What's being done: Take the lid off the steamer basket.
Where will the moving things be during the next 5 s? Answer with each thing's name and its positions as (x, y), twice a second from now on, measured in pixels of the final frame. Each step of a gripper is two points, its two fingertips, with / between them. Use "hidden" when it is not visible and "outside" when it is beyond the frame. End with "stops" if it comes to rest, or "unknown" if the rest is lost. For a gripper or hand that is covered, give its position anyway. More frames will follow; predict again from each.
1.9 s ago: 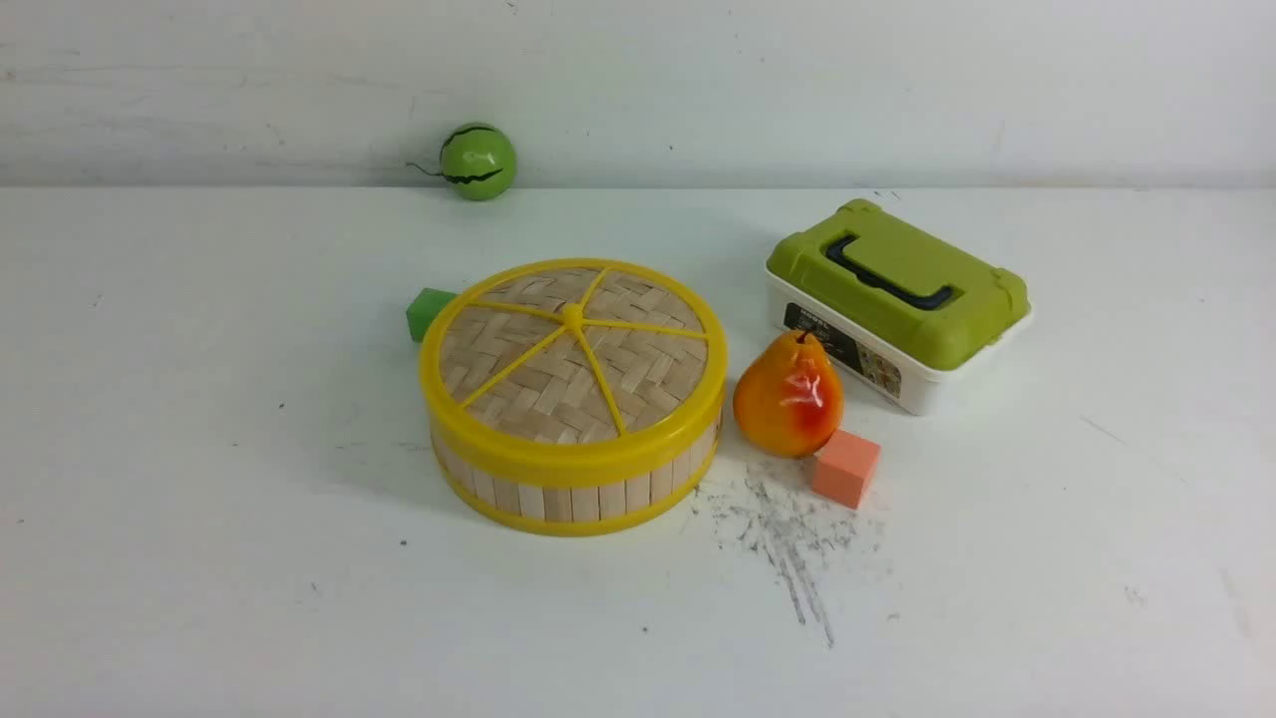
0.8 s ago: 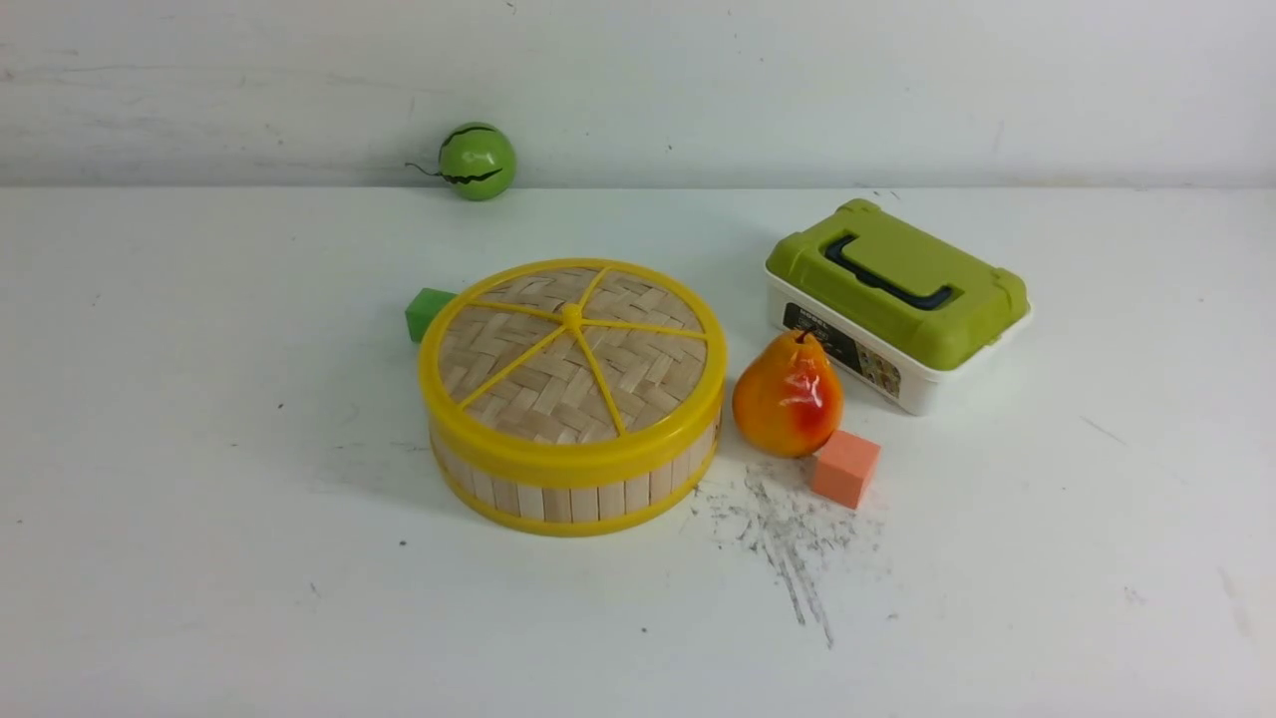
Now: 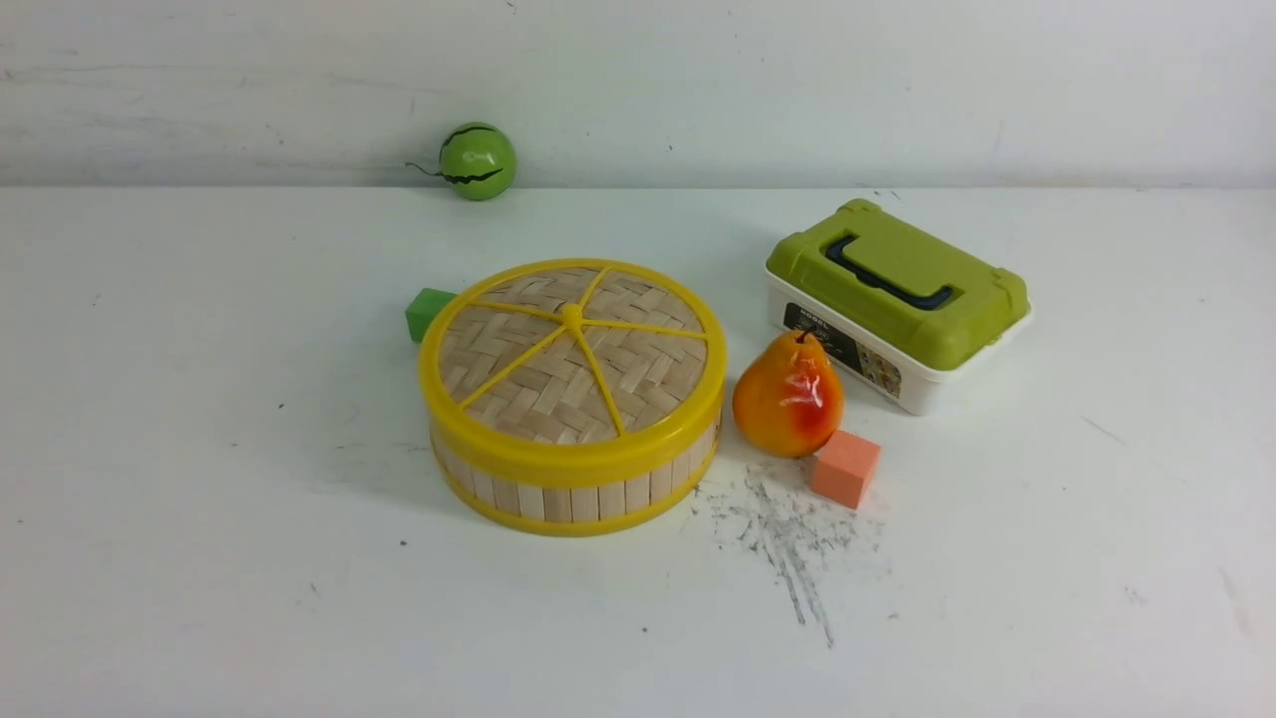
robot's left gripper: outside outside outside outside outside outside (91, 500)/(91, 500) (540, 411)/(540, 411) (550, 264)/(557, 264) (543, 299)/(578, 305) (563, 293)/(597, 300)

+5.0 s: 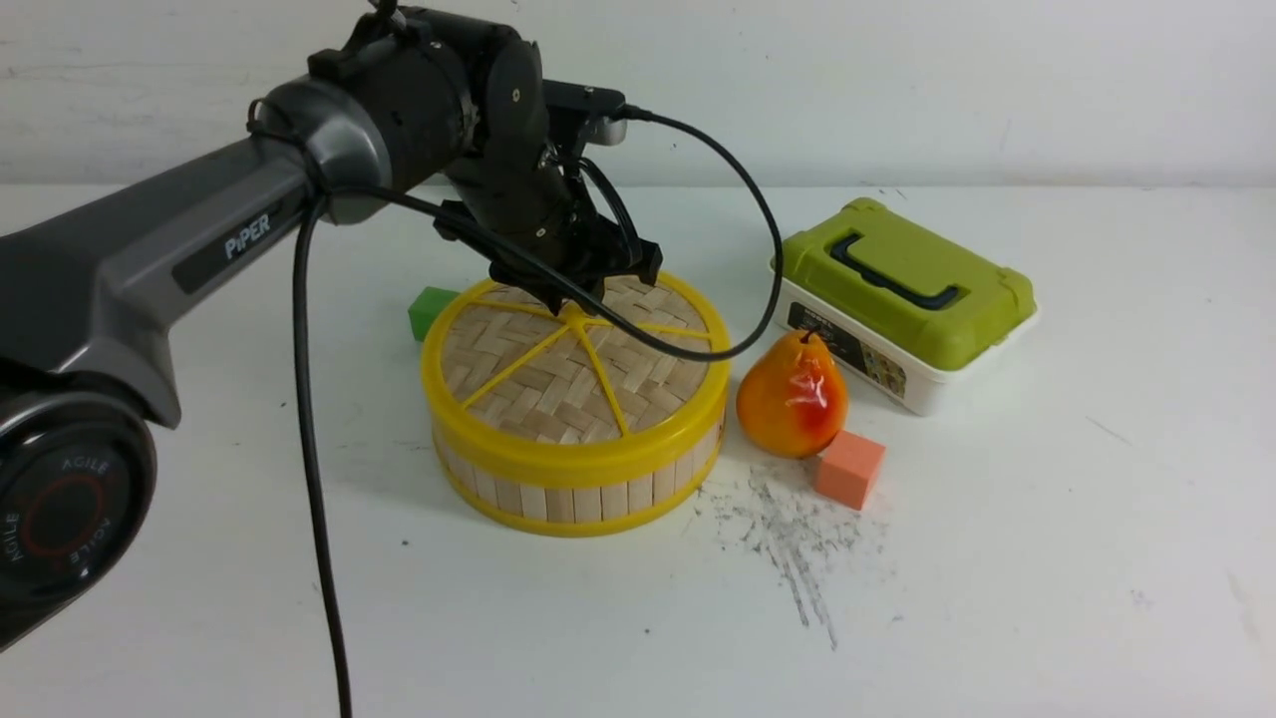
yellow-rimmed woven steamer lid: (572, 365) (572, 365) (574, 367) (563, 332) (399, 75) (308, 303) (261, 434) (263, 445) stops
robot's left gripper: (563, 293)/(597, 300) (559, 299)/(592, 307) (558, 315)/(590, 322) (566, 286)/(583, 290) outside (206, 353)/(225, 350) (216, 397)/(266, 388) (155, 128)/(155, 128) (15, 416)/(15, 416) (65, 614)/(65, 614) outside

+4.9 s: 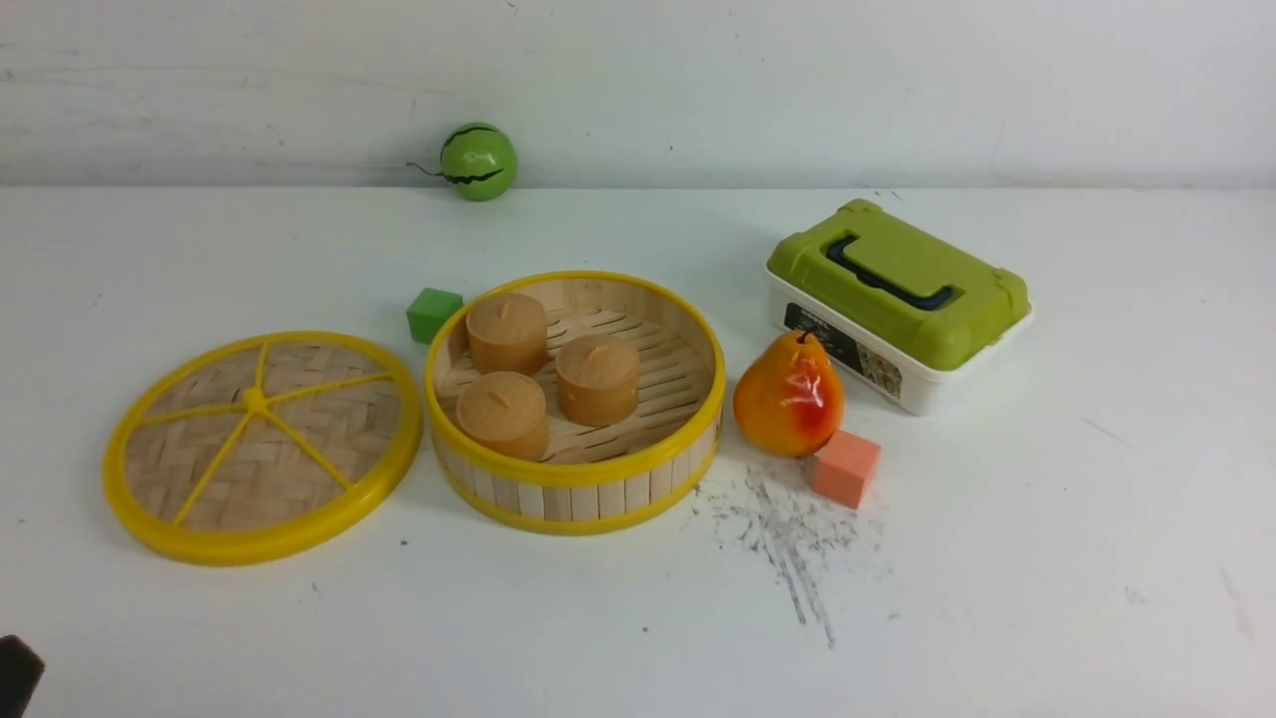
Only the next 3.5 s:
robot's left gripper: (20, 669)/(20, 669) outside outside stops

